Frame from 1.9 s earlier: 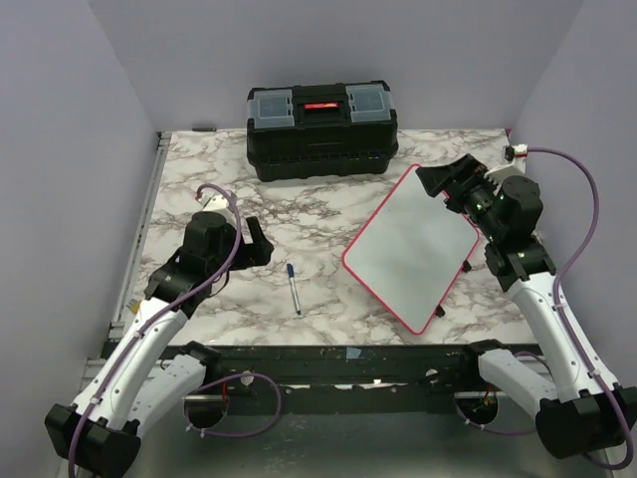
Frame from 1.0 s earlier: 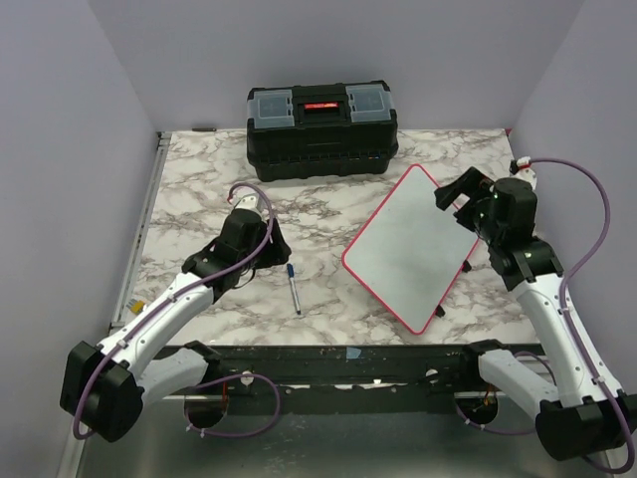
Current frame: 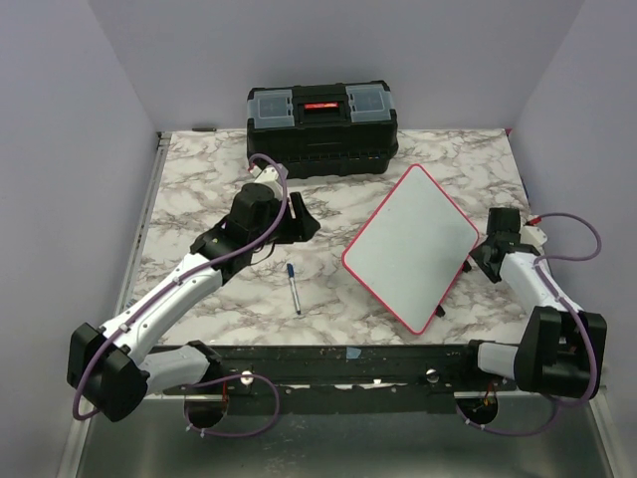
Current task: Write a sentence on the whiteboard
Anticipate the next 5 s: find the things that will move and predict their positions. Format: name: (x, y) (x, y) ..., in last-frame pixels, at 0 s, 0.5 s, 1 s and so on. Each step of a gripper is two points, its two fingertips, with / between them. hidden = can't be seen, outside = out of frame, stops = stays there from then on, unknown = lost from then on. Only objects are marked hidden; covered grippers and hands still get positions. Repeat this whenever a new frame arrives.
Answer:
red-framed whiteboard: (411, 248) (411, 248) (408, 248) (392, 246) (364, 242) (342, 239) (335, 237) (335, 237) (337, 237) (335, 234) (339, 231)
robot's left gripper: (300, 225)/(319, 225) (300, 225)/(319, 225) (296, 227)/(315, 227) (293, 228)/(313, 228) (277, 226)/(301, 227) (241, 228)/(272, 226) (229, 268)/(256, 263) (249, 293)/(267, 288) (274, 298)/(291, 294) (284, 303)/(299, 300) (291, 301)/(301, 300)
robot's right gripper: (481, 259)/(491, 272) (473, 262)/(481, 273) (469, 261)/(473, 266) (455, 269)/(457, 272) (422, 265)/(424, 267) (396, 257)/(399, 259) (405, 245)/(423, 259) (421, 225)/(440, 239) stops

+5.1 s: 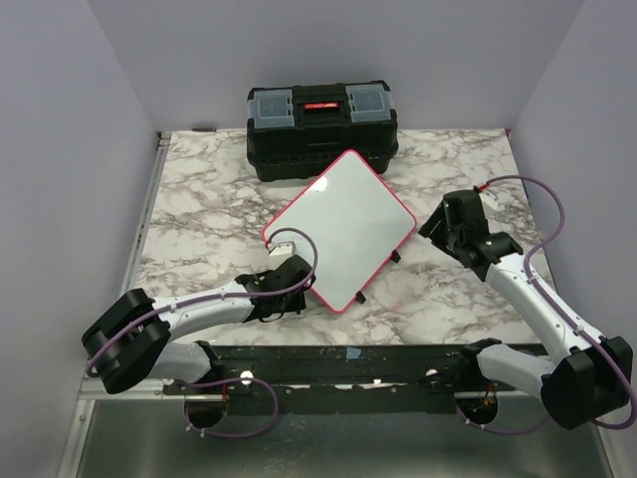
white marker pen: (294, 290) hidden hidden hidden hidden (301, 225) (309, 224) (308, 219) (312, 219) (321, 222) (328, 236)
blue marker cap: hidden hidden hidden hidden hidden (300, 197) (309, 196) (307, 192) (311, 191) (320, 195) (324, 209)
robot's left gripper: (292, 301)/(302, 300) (294, 301)/(296, 301) (279, 308)/(280, 307) (262, 302)/(263, 302) (255, 280)/(256, 280) (294, 247)/(295, 247) (309, 241)/(310, 241) (306, 236)/(307, 236) (313, 237)/(314, 238) (311, 238)/(328, 241) (275, 223)/(302, 235)
robot's right gripper: (424, 228)/(443, 241) (424, 231)/(444, 244) (424, 233)/(444, 245) (402, 230)/(420, 238) (370, 223)/(377, 225) (321, 237)/(323, 235) (310, 231)/(312, 229) (314, 224)/(316, 222) (312, 226)/(313, 224) (312, 228)/(312, 228) (322, 245)/(322, 244)

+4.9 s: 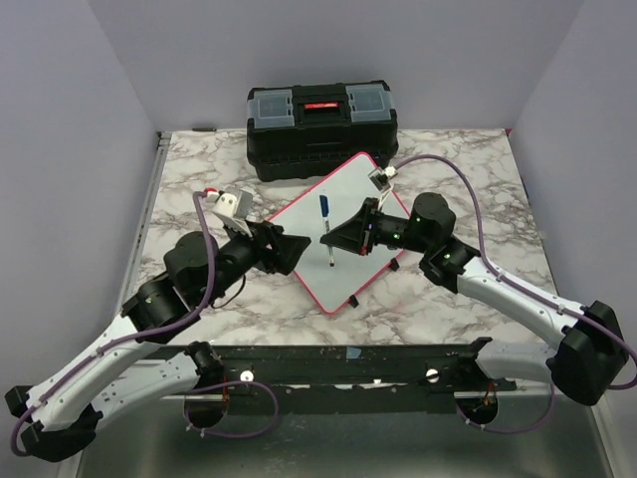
white marker pen: (327, 232) (332, 252) (334, 268) (333, 273) (331, 277) (330, 279) (330, 280) (330, 281) (334, 265) (340, 245) (344, 230)
blue marker cap: (324, 205) (323, 227) (322, 245) hidden hidden hidden hidden hidden hidden hidden hidden
robot's left gripper: (283, 229)/(309, 239) (285, 224)/(306, 244) (304, 240)/(315, 257) (316, 248)/(322, 259) (322, 254)/(325, 260) (324, 259)/(325, 261) (323, 260)/(324, 263) (322, 264)/(322, 266) (326, 255)/(327, 257) (322, 229)/(323, 231) (322, 210)/(323, 212)
robot's right gripper: (322, 239)/(322, 239) (327, 262)/(327, 262) (332, 277)/(331, 277) (332, 282)/(332, 282) (329, 287)/(329, 286) (329, 288)/(329, 288) (329, 288)/(329, 288) (329, 289)/(329, 289) (325, 266)/(331, 242) (336, 231)/(347, 217) (341, 223)/(342, 213)

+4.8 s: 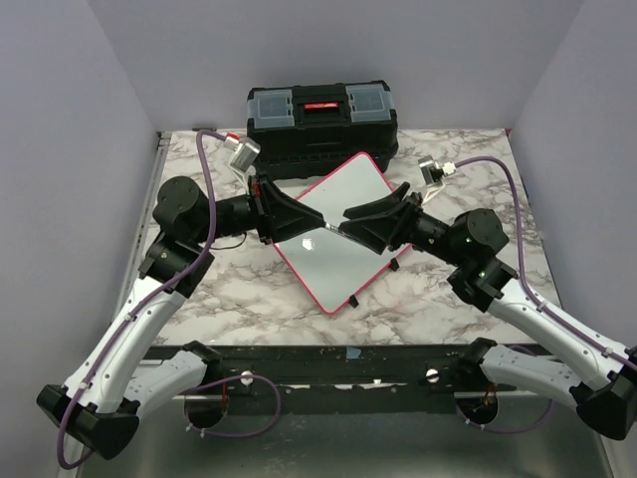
white marker pen: (343, 234) (345, 225) (346, 216) (346, 212) (346, 209) (347, 209) (348, 207) (349, 205) (349, 205) (352, 210) (353, 216)
robot's left gripper: (322, 215)/(323, 217) (324, 202)/(324, 204) (327, 200)/(328, 201) (327, 198)/(327, 200) (326, 198)/(327, 199) (326, 196)/(327, 197) (328, 193)/(329, 195) (330, 191)/(331, 192) (331, 191)/(332, 192) (333, 194)/(334, 195) (330, 199)/(331, 200)
robot's right gripper: (341, 223)/(344, 212) (341, 224)/(341, 215) (339, 222)/(339, 214) (338, 220)/(338, 213) (338, 217)/(338, 211) (337, 211)/(337, 208) (337, 210)/(337, 208) (340, 207)/(340, 204) (340, 205)/(340, 204) (344, 209)/(344, 208) (345, 215)/(345, 214)

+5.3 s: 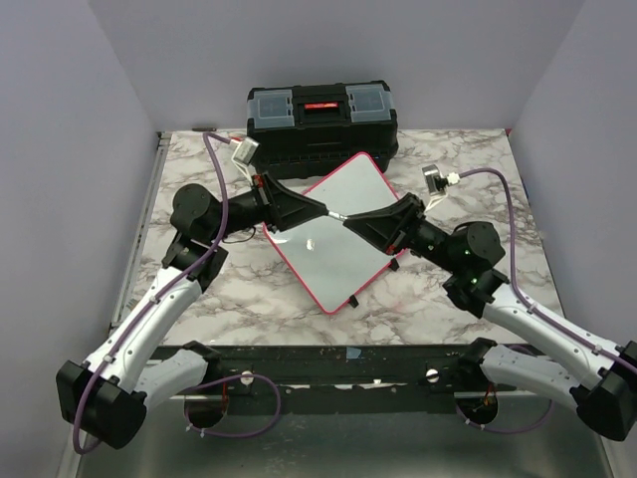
white marker pen: (351, 221) (365, 226) (368, 231) (370, 235) (371, 239) (368, 240) (366, 241) (368, 244) (372, 245) (377, 247) (381, 249)
robot's left gripper: (325, 204)/(325, 204) (291, 195)/(292, 196) (259, 235)/(262, 234) (240, 269)/(243, 267) (233, 280)/(236, 278) (226, 288)/(234, 277) (215, 286)/(235, 261) (201, 236)/(231, 220) (241, 219)/(269, 216) (256, 190)/(288, 195) (269, 210)/(295, 214)
robot's right gripper: (345, 221)/(345, 220) (359, 225)/(359, 223) (357, 231)/(357, 230) (363, 233)/(364, 232) (362, 236)/(362, 235) (358, 237)/(358, 236) (355, 238)/(356, 237) (357, 239)/(358, 239) (362, 245)/(363, 244) (368, 249)/(370, 248) (369, 246)/(370, 246)

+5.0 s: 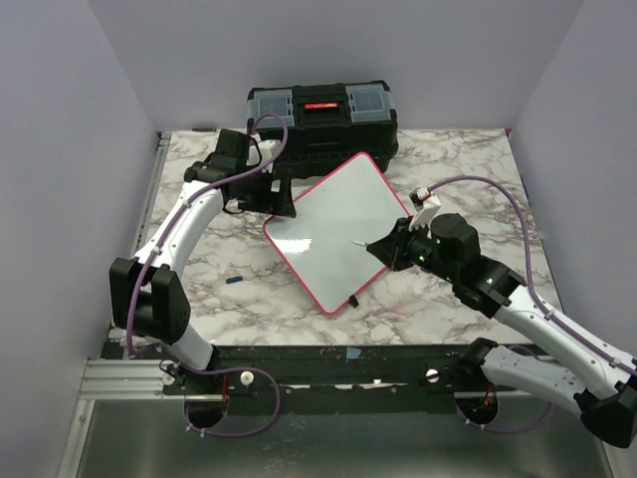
white marker pen: (381, 249) (375, 252) (370, 252) (365, 252) (356, 248) (346, 244) (332, 245) (324, 247) (321, 246) (316, 240) (313, 237)
robot's left gripper: (268, 210)/(295, 214) (286, 211)/(305, 212) (299, 209)/(307, 209) (297, 205)/(303, 204) (302, 206)/(304, 206) (305, 206)/(307, 206) stops
robot's right gripper: (369, 246)/(371, 246) (364, 250)/(365, 249) (358, 251)/(360, 251) (351, 250)/(353, 250) (350, 250)/(352, 250) (348, 245)/(350, 245) (319, 243)/(321, 243) (314, 247)/(316, 247) (312, 244)/(314, 244) (306, 239)/(308, 238) (302, 232)/(304, 231)

